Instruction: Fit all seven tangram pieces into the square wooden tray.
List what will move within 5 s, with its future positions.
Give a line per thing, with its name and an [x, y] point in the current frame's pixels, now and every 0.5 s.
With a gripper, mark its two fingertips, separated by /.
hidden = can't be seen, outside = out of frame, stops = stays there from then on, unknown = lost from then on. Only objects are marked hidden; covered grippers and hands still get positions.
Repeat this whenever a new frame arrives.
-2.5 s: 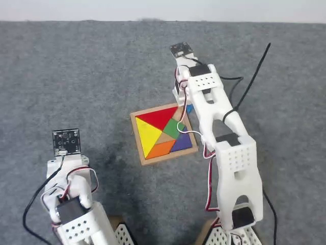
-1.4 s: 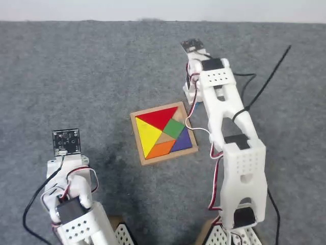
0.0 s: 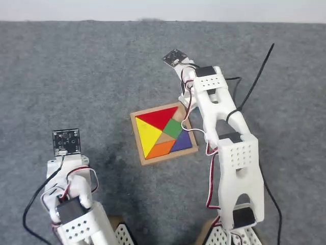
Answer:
small blue triangle piece: hidden hidden [186, 95] [186, 94] hidden [193, 101] [207, 109] hidden hidden [212, 116] [211, 115]
right gripper: [191, 103]/[195, 100] [191, 102]/[195, 99] [191, 101]/[195, 98] [192, 100]/[196, 97] [183, 94]/[187, 91] [185, 100]/[191, 98] [204, 108]/[209, 105] [208, 114]/[215, 111] [209, 114]/[217, 116] [210, 112]/[218, 120] [211, 110]/[219, 121]

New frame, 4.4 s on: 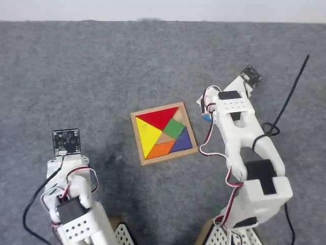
small blue triangle piece: [212, 117] [211, 114] [213, 119] [207, 118] [208, 121] [208, 121] [208, 121] [212, 120] [199, 117] [182, 115] [174, 113]
right gripper: [210, 112]/[219, 120] [210, 109]/[218, 119] [213, 113]/[224, 127] [208, 112]/[217, 127] [216, 111]/[225, 124] [210, 111]/[220, 124] [205, 113]/[217, 124] [206, 115]/[219, 122] [194, 117]/[205, 117] [178, 118]/[186, 113] [170, 114]/[177, 107]

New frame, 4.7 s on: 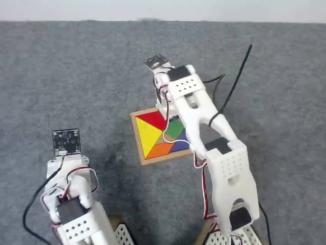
small blue triangle piece: [176, 114] [173, 112] [170, 110] [170, 109] hidden hidden hidden [174, 110] [175, 113] stops
right gripper: [172, 119]/[179, 111] [168, 111]/[176, 104] [163, 103]/[174, 97] [162, 107]/[172, 100] [163, 111]/[172, 105] [165, 115]/[173, 109] [167, 113]/[174, 109] [168, 104]/[174, 101] [176, 106]/[182, 103] [174, 104]/[180, 101] [178, 113]/[184, 110]

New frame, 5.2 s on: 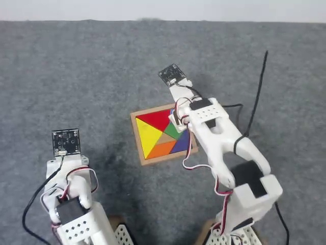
right gripper: [181, 119]/[186, 116] [184, 114]/[189, 111] [178, 114]/[183, 111] [173, 114]/[178, 110] [169, 117]/[174, 114] [171, 124]/[176, 120] [176, 122]/[181, 118] [180, 120]/[185, 117] [183, 122]/[188, 118] [181, 121]/[186, 117] [180, 117]/[186, 113]

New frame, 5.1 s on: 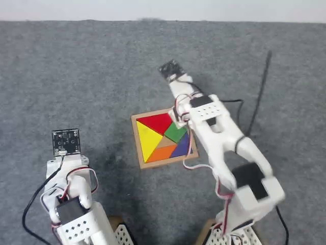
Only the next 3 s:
right gripper: [180, 116]/[185, 112] [186, 121]/[191, 118] [179, 118]/[184, 115] [204, 141]/[209, 138] [225, 160]/[231, 158] [235, 165]/[240, 163] [235, 165]/[240, 163]

